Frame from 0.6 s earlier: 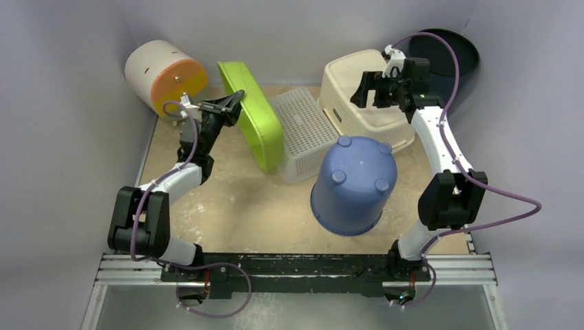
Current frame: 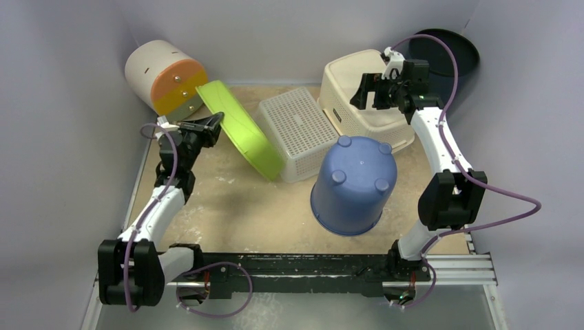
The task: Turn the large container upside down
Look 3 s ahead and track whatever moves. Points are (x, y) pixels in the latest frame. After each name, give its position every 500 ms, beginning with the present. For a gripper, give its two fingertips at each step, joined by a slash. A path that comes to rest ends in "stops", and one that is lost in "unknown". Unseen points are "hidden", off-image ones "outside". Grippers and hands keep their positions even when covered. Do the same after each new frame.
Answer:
green plastic tub: (240, 129) (234, 130) (233, 145) (233, 164) stops
robot's left gripper: (222, 116)/(222, 115) (213, 121)/(213, 121) (202, 120)/(202, 119) (196, 182)/(196, 182) (183, 174)/(193, 165) (168, 129)/(183, 117) (198, 107)/(214, 99)
robot's right gripper: (352, 100)/(373, 99) (351, 100)/(373, 99) (349, 107)/(370, 106) (349, 108)/(369, 107) (348, 108)/(369, 107) (350, 81)/(372, 78) (334, 72)/(357, 67)

